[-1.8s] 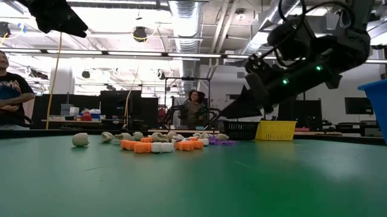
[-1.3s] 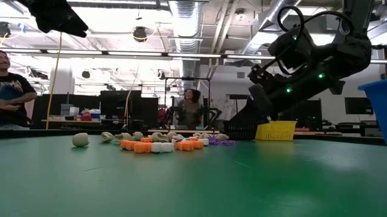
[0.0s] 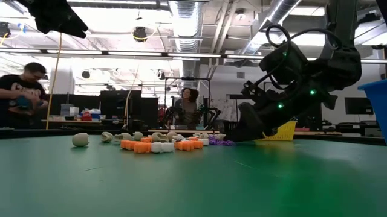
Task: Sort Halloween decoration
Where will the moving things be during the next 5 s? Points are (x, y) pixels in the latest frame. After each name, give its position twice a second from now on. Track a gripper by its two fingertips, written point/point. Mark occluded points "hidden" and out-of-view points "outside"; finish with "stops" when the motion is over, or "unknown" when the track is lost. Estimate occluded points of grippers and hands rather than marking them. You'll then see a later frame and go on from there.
purple toy spider: (227, 143) (227, 143) (227, 143) (227, 143) (227, 143) (227, 143) (227, 143) (226, 142) (224, 136) (230, 124) (249, 99)
robot's right gripper: (228, 144)/(232, 144) (226, 134)/(226, 134) (249, 95)/(249, 95) (265, 101)/(267, 102) (250, 98)/(254, 100) (229, 101)/(231, 104) (222, 135)/(225, 135) (227, 149)/(231, 148) (230, 148)/(230, 147) (227, 122)/(227, 122) (260, 99)/(260, 99)

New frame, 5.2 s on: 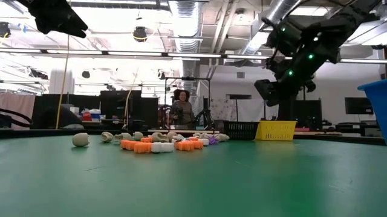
purple toy spider: (213, 140) (213, 140) (213, 140) (213, 140) (211, 140) (208, 124) (240, 122) (259, 141) (259, 142) stops
purple toy spider: (210, 141) (210, 141) (210, 141) (210, 141) hidden (204, 119) (237, 120) (255, 140) (255, 141) stops
robot's right gripper: (268, 105)/(268, 105) (265, 113)/(271, 114) (222, 100)/(225, 103) (212, 134)/(217, 136) (204, 138)/(206, 138) (204, 120)/(204, 120) (243, 121)/(243, 121) (257, 139)/(257, 139) stops

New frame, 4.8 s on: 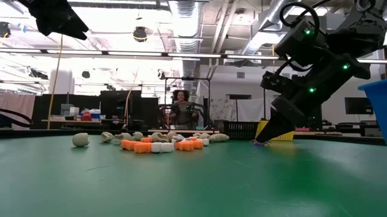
purple toy spider: (262, 142) (262, 142) (264, 140) (265, 138) (265, 136) (270, 105) hidden hidden hidden hidden hidden
robot's right gripper: (257, 140)/(258, 140) (256, 141)/(258, 140) (254, 134)/(256, 133) (262, 143)/(264, 142) (259, 135)/(260, 135) (267, 98)/(267, 98) (280, 100)/(280, 100) (271, 101)/(276, 102) (255, 92)/(261, 94) (246, 86)/(250, 90) (236, 85)/(240, 89)

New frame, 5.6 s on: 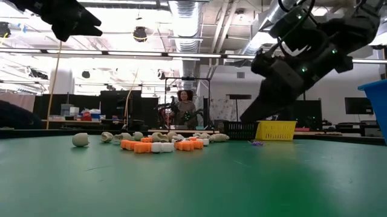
purple toy spider: (257, 143) (257, 143) (257, 143) (257, 137) (256, 131) (256, 126) hidden hidden hidden hidden hidden
robot's right gripper: (240, 119)/(240, 121) (223, 108)/(224, 111) (241, 132)/(243, 132) (255, 143)/(257, 143) (262, 146)/(262, 146) (251, 114)/(251, 114) (267, 95)/(267, 95) (263, 99)/(271, 100) (241, 93)/(247, 97) (218, 79)/(222, 84) (187, 116)/(197, 116)

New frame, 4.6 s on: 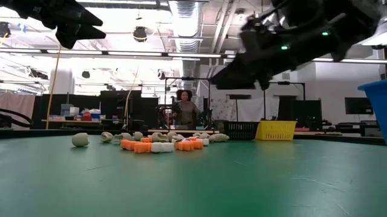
robot's right gripper: (209, 82)/(215, 86) (191, 124)/(202, 124) (198, 138)/(208, 137) (203, 152)/(207, 152) (201, 93)/(201, 93) (231, 94)/(231, 94) (232, 107)/(239, 109) (232, 71)/(238, 76) (236, 88)/(243, 89) (227, 108)/(234, 109) (227, 123)/(235, 124)

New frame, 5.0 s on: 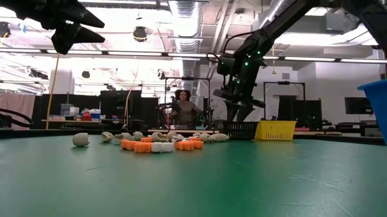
robot's right gripper: (227, 123)/(235, 124) (225, 128)/(232, 129) (227, 136)/(234, 137) (233, 136)/(234, 136) (235, 123)/(235, 123) (273, 54)/(273, 54) outside outside outside (239, 76)/(240, 79) (195, 90)/(198, 93)

